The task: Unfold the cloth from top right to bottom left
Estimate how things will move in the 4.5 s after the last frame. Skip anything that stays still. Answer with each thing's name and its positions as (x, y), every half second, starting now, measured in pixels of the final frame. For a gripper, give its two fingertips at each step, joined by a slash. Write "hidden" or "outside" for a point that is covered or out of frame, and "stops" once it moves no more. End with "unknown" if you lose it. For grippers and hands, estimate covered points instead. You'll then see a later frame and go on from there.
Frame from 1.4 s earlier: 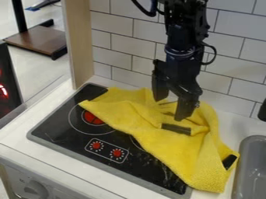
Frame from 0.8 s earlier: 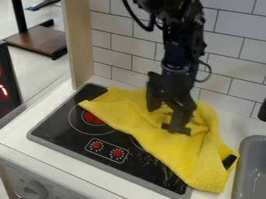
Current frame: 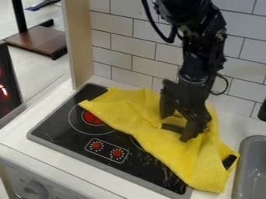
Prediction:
yellow cloth: (168, 133) (168, 133) (169, 133) (169, 133) (168, 133) (161, 136) (154, 139) (148, 141) stops
black robot gripper: (165, 118)/(184, 141) (167, 121)/(184, 140) (175, 129)/(181, 135) (176, 129)/(180, 133) (167, 128)/(171, 132) (140, 141)/(142, 145) (119, 161)/(121, 166) (108, 174)/(109, 183) (113, 157)/(120, 186) (124, 135)/(136, 163)

